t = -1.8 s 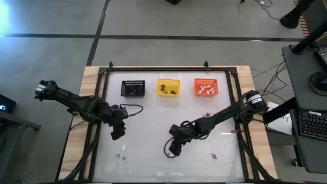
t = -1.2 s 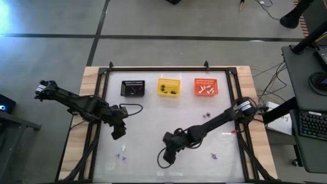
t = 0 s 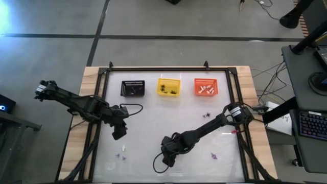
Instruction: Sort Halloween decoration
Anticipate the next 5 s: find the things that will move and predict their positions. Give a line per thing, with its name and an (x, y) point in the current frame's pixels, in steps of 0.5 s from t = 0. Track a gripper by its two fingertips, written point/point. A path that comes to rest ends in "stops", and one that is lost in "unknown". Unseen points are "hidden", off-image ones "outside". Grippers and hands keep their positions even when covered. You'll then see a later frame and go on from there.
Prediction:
robot's left gripper: (126, 125)/(127, 128) (126, 125)/(127, 129) (126, 125)/(127, 129) (126, 125)/(127, 129) (124, 125)/(125, 128) (122, 118)/(123, 121) (123, 104)/(125, 107) (121, 95)/(124, 97) stops
robot's right gripper: (168, 154)/(170, 151) (168, 152)/(169, 151) (166, 153)/(167, 152) (163, 151)/(163, 151) (156, 137)/(156, 137) (147, 111)/(147, 111) (142, 89)/(142, 88) (140, 84)/(141, 84) (139, 87)/(139, 87) (137, 87)/(139, 86) (146, 85)/(148, 83)

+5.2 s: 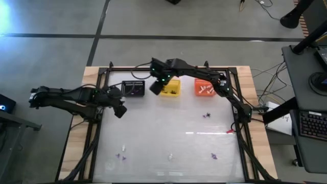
robot's right gripper: (157, 87)/(158, 84) (174, 90)/(176, 87) (187, 94)/(189, 91) (201, 100)/(204, 99) (203, 107)/(207, 105) (207, 110)/(211, 109) (206, 112)/(211, 112) (208, 115)/(210, 114) (209, 115)/(209, 115) (206, 111)/(206, 111) (193, 99)/(193, 99)

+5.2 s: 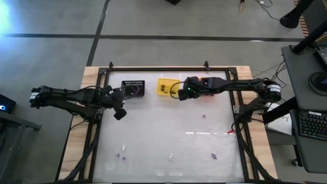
robot's left gripper: (122, 100)/(124, 103) (122, 100)/(124, 104) (121, 100)/(123, 104) (121, 101)/(123, 104) (122, 103)/(124, 106) (122, 104)/(124, 108) (122, 109)/(123, 113) (121, 116)/(122, 120) stops
robot's right gripper: (187, 94)/(187, 94) (175, 87)/(175, 87) (172, 85)/(172, 85) (172, 87)/(173, 86) (181, 92)/(183, 90) (189, 108)/(192, 106) (192, 120)/(195, 117) (193, 130)/(196, 127) (206, 145)/(209, 143) (215, 154)/(219, 152) (212, 157)/(216, 156)

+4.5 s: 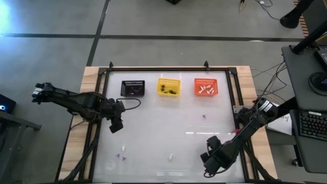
robot's right gripper: (215, 154)/(219, 152) (212, 157)/(216, 156) (212, 157)/(215, 156) (211, 155)/(215, 153) (212, 154)/(215, 153) (213, 154)/(214, 154) (211, 155)/(211, 155) (209, 152)/(209, 152) (210, 151)/(210, 151) (209, 151)/(212, 150) (211, 150)/(215, 147)

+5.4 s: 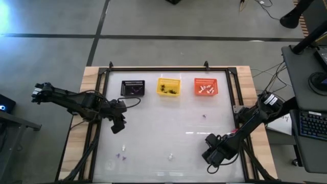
purple toy bat: hidden hidden hidden hidden hidden hidden hidden (149, 89) (139, 90) (136, 90) (135, 90)
robot's left gripper: (125, 119)/(126, 122) (125, 119)/(126, 122) (124, 121)/(125, 124) (123, 118)/(124, 121) (122, 110)/(123, 113) (119, 99)/(121, 103) (116, 89)/(119, 92) (114, 85)/(117, 87) stops
robot's right gripper: (211, 152)/(215, 149) (213, 150)/(214, 150) (212, 152)/(212, 152) (201, 151)/(201, 151) (182, 133)/(182, 133) (170, 113)/(170, 113) (159, 92)/(159, 92) (151, 86)/(151, 86) (142, 85)/(142, 85) (138, 89)/(138, 89) (138, 87)/(138, 87)

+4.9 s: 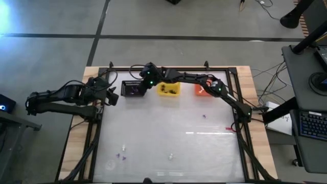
robot's left gripper: (112, 85)/(115, 87) (112, 85)/(115, 87) (115, 88)/(118, 90) (117, 93)/(119, 96) (119, 100)/(121, 103) (119, 109)/(120, 112) (120, 115)/(121, 118) (119, 115)/(119, 119) (117, 114)/(117, 118) (115, 114)/(115, 118) (114, 113)/(114, 117)
robot's right gripper: (138, 87)/(138, 87) (139, 87)/(140, 86) (150, 90)/(152, 89) (171, 102)/(172, 100) (170, 109)/(171, 107) (171, 121)/(171, 119) (172, 129)/(173, 126) (169, 137)/(171, 135) (168, 148)/(170, 146) (167, 154)/(172, 153) (169, 157)/(173, 156)

